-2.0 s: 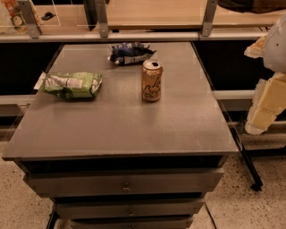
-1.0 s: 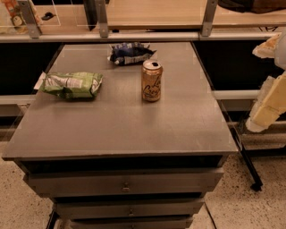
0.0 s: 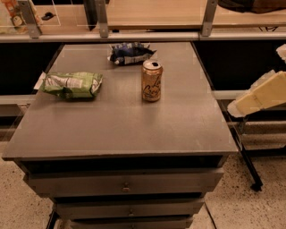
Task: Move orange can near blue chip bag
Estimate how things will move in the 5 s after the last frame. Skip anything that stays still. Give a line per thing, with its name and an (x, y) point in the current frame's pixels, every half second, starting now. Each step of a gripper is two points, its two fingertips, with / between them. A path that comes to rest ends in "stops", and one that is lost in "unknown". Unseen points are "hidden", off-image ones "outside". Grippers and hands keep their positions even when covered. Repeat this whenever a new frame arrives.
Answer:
robot gripper: (231, 110)/(278, 51) (226, 105)/(268, 50) (225, 101)/(257, 45) (224, 101)/(252, 44) (222, 99)/(250, 42) (207, 114)/(235, 61) (193, 128)/(219, 81) (178, 135)/(205, 88) (164, 137)/(197, 91) (156, 127)/(187, 85) (148, 116)/(178, 79)

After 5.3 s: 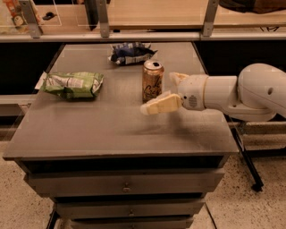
orange soda can: (152, 81) (151, 81) (149, 81) (148, 80) (144, 76) (137, 70) (129, 65) (127, 60) (126, 54) stops
robot gripper: (143, 110)/(172, 76) (142, 101)/(166, 74) (142, 92)/(160, 73) (141, 85)/(156, 71) (137, 81)/(151, 67) (130, 75)/(145, 62) (122, 70)/(137, 56) (120, 65)/(134, 52) (120, 59)/(133, 46) stops

